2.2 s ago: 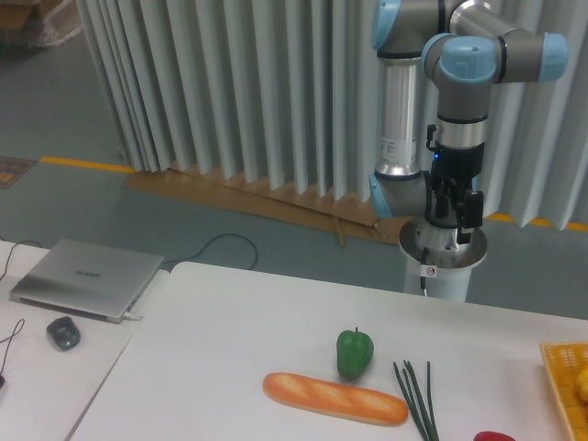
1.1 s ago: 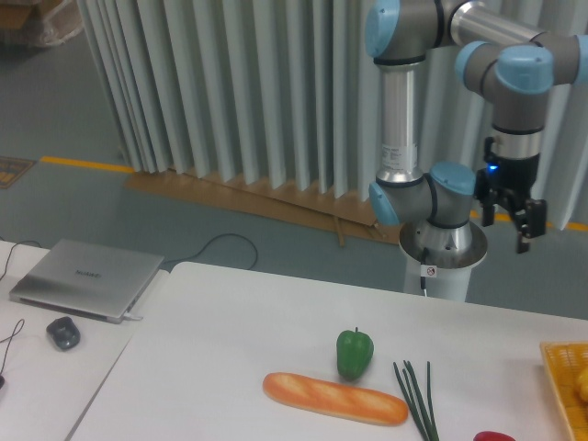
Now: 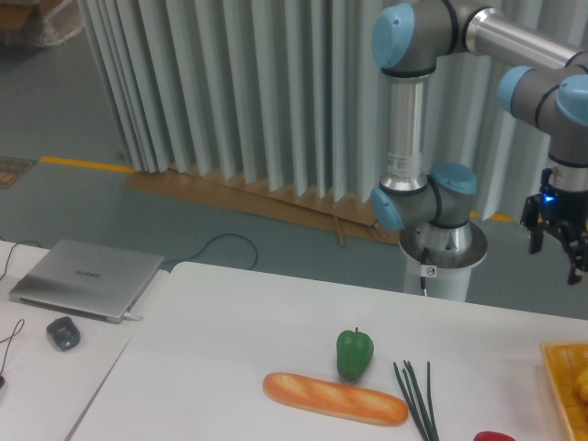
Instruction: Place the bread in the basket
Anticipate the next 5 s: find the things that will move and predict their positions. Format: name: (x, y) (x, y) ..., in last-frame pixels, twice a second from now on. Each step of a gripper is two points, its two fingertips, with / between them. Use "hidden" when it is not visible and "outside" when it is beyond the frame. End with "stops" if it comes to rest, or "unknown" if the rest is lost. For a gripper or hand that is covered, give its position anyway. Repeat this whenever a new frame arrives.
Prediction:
gripper: outside/(553, 156) outside/(567, 175) outside/(583, 189) outside outside outside outside/(543, 225) (504, 272)/(467, 244) (470, 313)/(437, 282) (447, 318)/(416, 287) (427, 335)/(397, 305)

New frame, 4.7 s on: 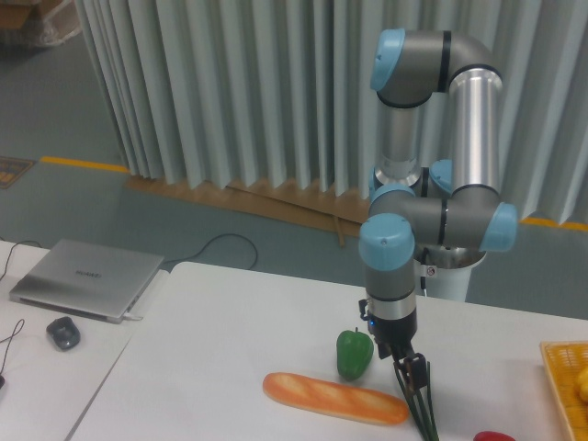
orange baguette bread: (335, 399) (335, 399) (330, 395) (318, 389) stops
gripper: (437, 323)/(406, 293) (423, 347)/(394, 315) (395, 363)/(370, 332) (370, 334)/(346, 307) (374, 357)/(351, 328) (370, 352)/(347, 324) (372, 353)/(348, 326) (374, 354)/(351, 326) (378, 355)/(355, 328) (370, 338)/(346, 311) (370, 307)/(344, 282)

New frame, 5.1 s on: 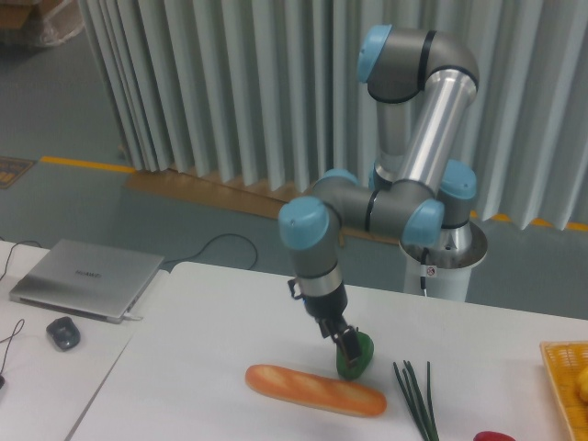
gripper: (375, 300)/(348, 276) (391, 279)/(360, 258) (419, 273)/(383, 254) (428, 266)/(389, 248) (436, 261)/(396, 246) (449, 252)/(406, 239) (459, 254)/(415, 242) (439, 290)/(400, 275) (396, 312)/(362, 296) (384, 334)/(351, 317) (376, 339)/(345, 320)

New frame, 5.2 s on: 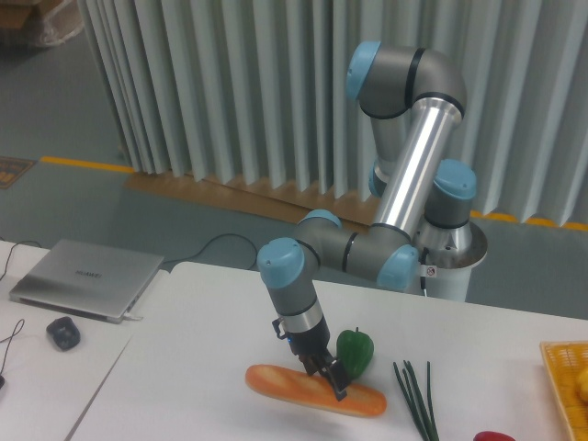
orange baguette bread: (315, 390) (314, 390) (306, 388) (301, 384) (303, 383) (309, 384) (312, 385) (323, 389) (342, 395) (391, 391) (441, 388)
gripper: (366, 338)/(336, 320) (363, 347)/(334, 329) (347, 346)/(320, 327) (347, 348)/(328, 334) (351, 350)/(337, 340) (363, 353)/(334, 334) (355, 348)/(351, 346) (363, 349)/(363, 349) (383, 344)/(383, 344) (407, 337)/(407, 337) (479, 328)/(476, 327)

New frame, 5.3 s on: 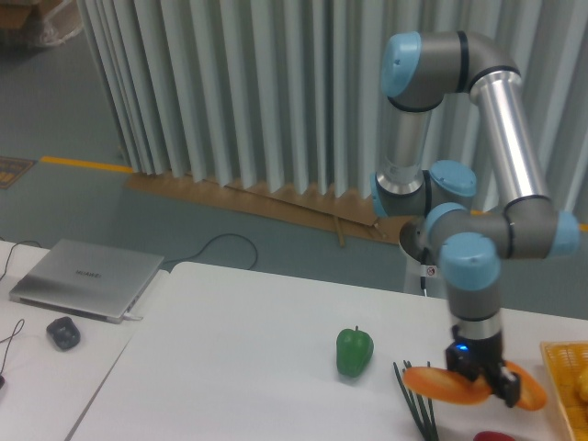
orange baguette bread: (474, 386) (529, 383) (562, 386) (568, 391) (568, 394) stops
gripper: (528, 313)/(525, 312) outside/(586, 300) outside outside outside outside outside outside outside outside outside

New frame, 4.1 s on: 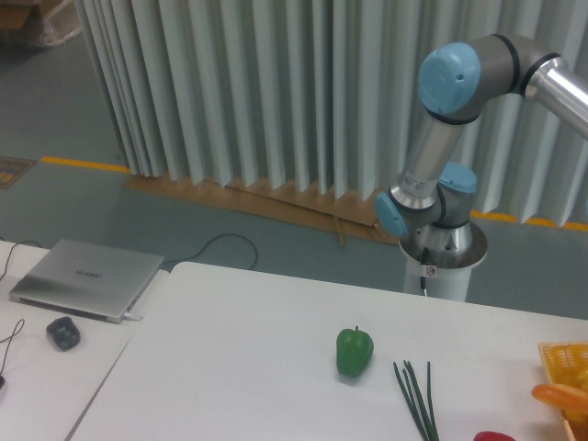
gripper: outside outside outside outside outside outside outside/(565, 236) (528, 228)/(489, 211) (500, 236)/(464, 218) (486, 210)/(452, 195) (504, 195)/(465, 178)

